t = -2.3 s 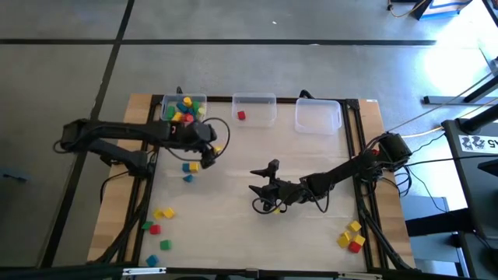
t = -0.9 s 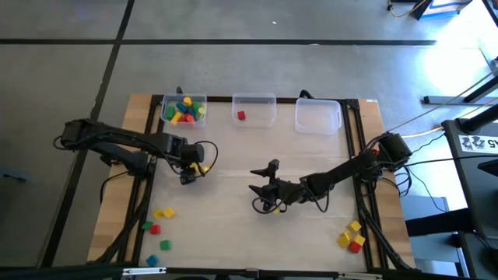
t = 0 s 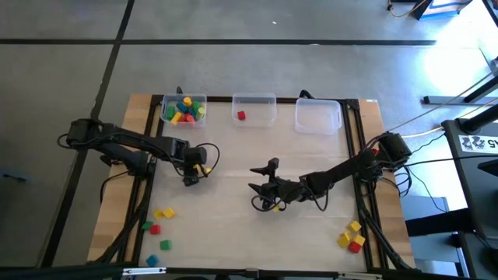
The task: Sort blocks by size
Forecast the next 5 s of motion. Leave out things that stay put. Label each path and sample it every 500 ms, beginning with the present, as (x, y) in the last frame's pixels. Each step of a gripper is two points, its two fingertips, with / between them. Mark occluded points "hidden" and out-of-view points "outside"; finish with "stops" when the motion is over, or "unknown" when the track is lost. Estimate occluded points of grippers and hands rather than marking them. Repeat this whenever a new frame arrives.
yellow cube: (196, 167) (206, 166) (225, 145) (230, 123) (240, 110) (244, 109) (250, 116) stops
robot's left gripper: (194, 164)/(196, 171) (200, 163)/(202, 169) (225, 144)/(228, 150) (231, 121)/(234, 127) (238, 109)/(243, 114) (242, 108)/(247, 113) (242, 110)/(246, 114) (241, 115)/(244, 121) (219, 129)/(221, 137) (218, 129)/(220, 140) (197, 142)/(204, 152)

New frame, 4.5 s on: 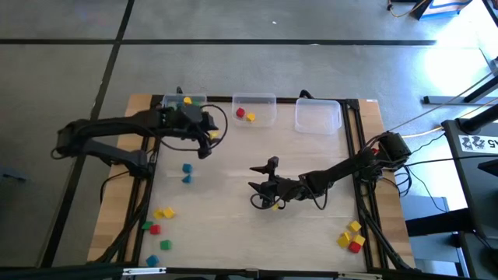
robot's left gripper: (218, 129)/(220, 140) (197, 142)/(204, 152) (179, 156)/(189, 164) (182, 162)/(192, 169) (184, 165)/(194, 171) (185, 167)/(191, 170) (202, 162)/(206, 165) (221, 141)/(224, 144) (229, 126)/(233, 130) (242, 115)/(246, 118) (243, 110)/(247, 113)

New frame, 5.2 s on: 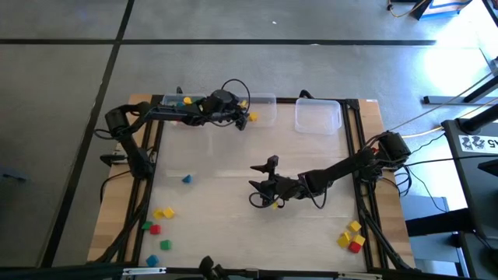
robot's left gripper: (242, 110)/(248, 115) (237, 115)/(243, 124) (223, 144)/(224, 155) (206, 176)/(207, 188) (188, 196)/(191, 207) (171, 203)/(177, 214) (167, 207)/(173, 218) (166, 206)/(172, 216) (168, 209)/(172, 216) (173, 210)/(176, 217) (196, 197)/(197, 204)

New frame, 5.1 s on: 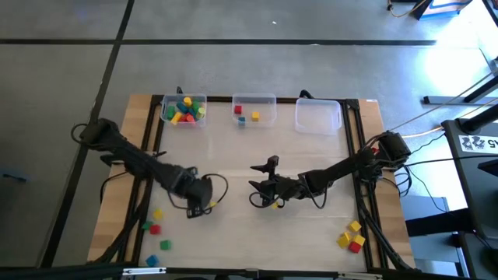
yellow cube: hidden hidden (239, 136) (242, 113) stops
robot's left gripper: (200, 192)/(201, 199) (224, 163)/(225, 169) (242, 133)/(244, 139) (244, 111)/(248, 116) (240, 106)/(247, 114) (243, 117)/(248, 127) (224, 143)/(226, 154) (202, 169)/(203, 180) (187, 191)/(188, 202) (169, 211)/(170, 223) (159, 222)/(159, 234)

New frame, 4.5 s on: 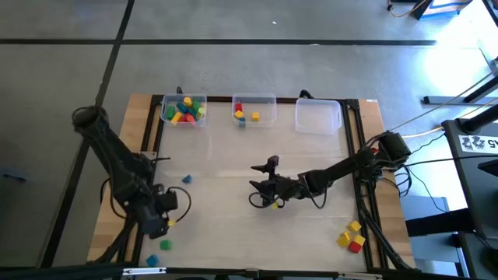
red cube: hidden hidden (155, 229) hidden hidden hidden hidden (208, 175) (223, 149) (230, 129) (239, 114)
robot's left gripper: (169, 211)/(170, 223) (159, 222)/(159, 234) (154, 223)/(154, 235) (154, 221)/(154, 233) (156, 223)/(156, 229) (165, 221)/(164, 228) (188, 199)/(188, 207) (210, 172)/(210, 179) (224, 146)/(226, 153) (229, 128)/(232, 133) (238, 115)/(242, 120)

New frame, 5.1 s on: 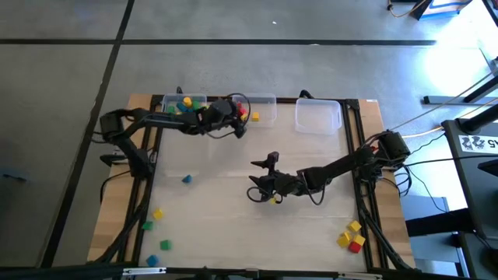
robot's left gripper: (240, 112)/(244, 117) (241, 107)/(245, 111) (240, 106)/(247, 113) (237, 113)/(243, 122) (214, 132)/(217, 144) (191, 151)/(195, 162) (183, 174)/(186, 185) (174, 199)/(176, 211) (171, 226)/(171, 239) (163, 239)/(165, 251) (163, 238)/(166, 250)

